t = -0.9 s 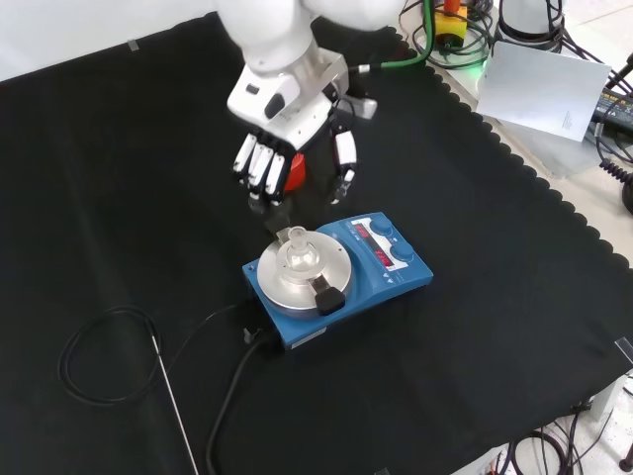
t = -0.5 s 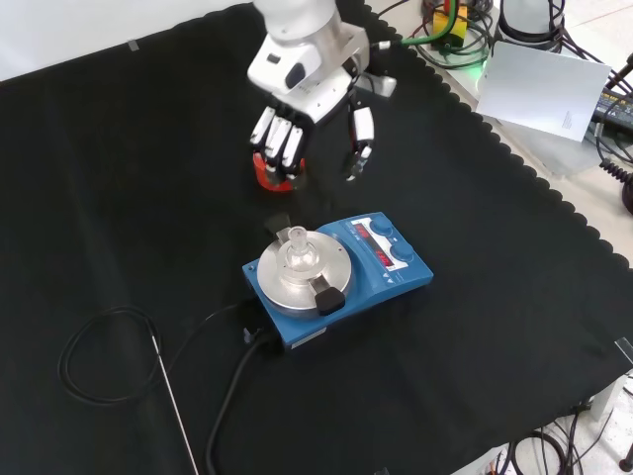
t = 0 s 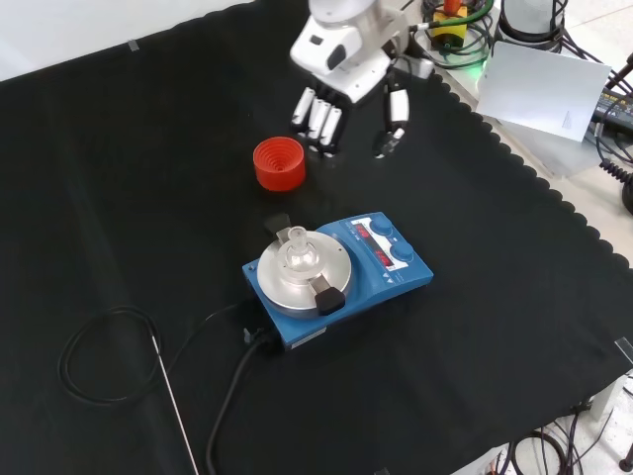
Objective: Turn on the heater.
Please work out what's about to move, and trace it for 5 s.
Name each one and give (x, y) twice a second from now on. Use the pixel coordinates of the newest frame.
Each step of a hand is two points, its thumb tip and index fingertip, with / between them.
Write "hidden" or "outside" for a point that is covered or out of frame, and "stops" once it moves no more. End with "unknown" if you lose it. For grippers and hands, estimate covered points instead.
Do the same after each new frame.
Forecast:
white five-fingered robot hand: (379, 156)/(329, 160) (413, 158)/(367, 171) (424, 164)/(387, 187) (438, 171)/(399, 200) (443, 180)/(402, 214) (448, 189)/(406, 228) (447, 193)/(405, 236) (443, 196)/(402, 240) (438, 198)/(399, 243) stops

